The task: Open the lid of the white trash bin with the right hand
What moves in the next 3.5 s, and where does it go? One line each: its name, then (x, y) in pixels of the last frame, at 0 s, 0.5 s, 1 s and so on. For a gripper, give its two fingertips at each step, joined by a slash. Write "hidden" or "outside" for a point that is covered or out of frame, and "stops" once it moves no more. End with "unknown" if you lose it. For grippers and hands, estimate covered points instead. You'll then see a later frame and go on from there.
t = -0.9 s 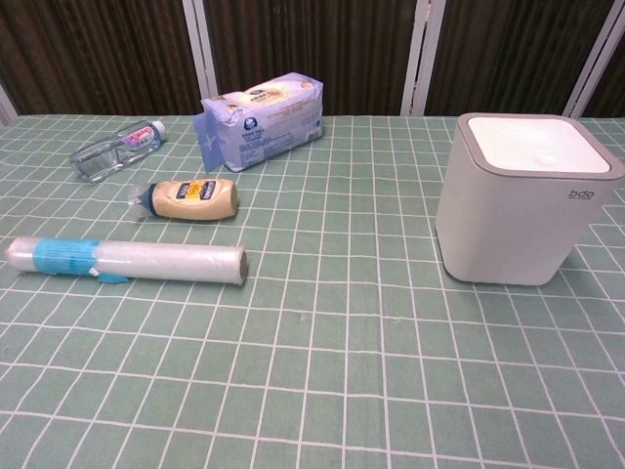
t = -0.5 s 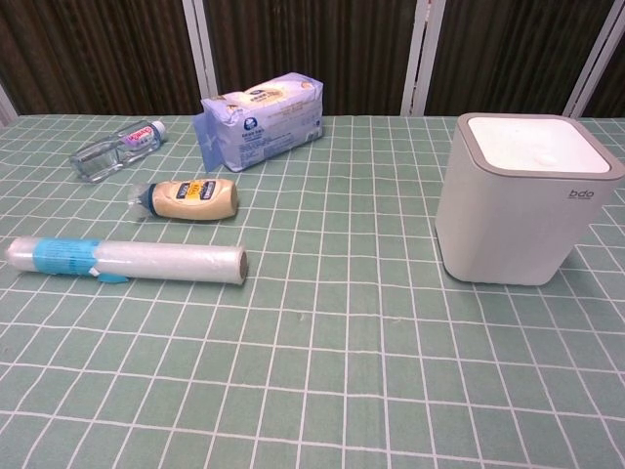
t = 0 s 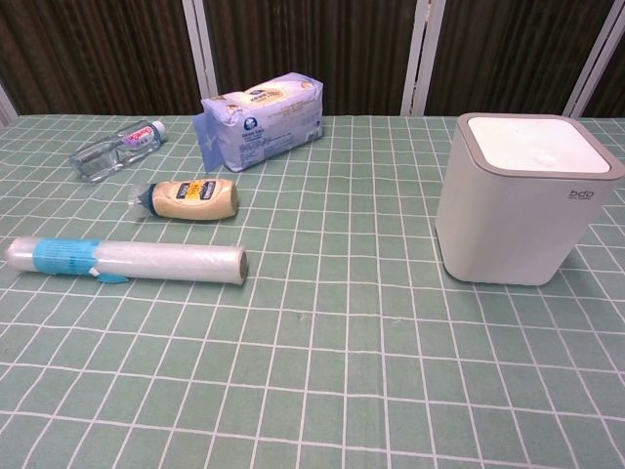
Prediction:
white trash bin lid: (536, 145) (536, 145) (528, 144) (528, 144) (533, 127) (528, 98) (527, 92) (527, 92)
right gripper: outside (600, 157)/(602, 155) (566, 154)/(568, 151) (558, 154)/(560, 151) (570, 133)/(572, 130) outside outside outside

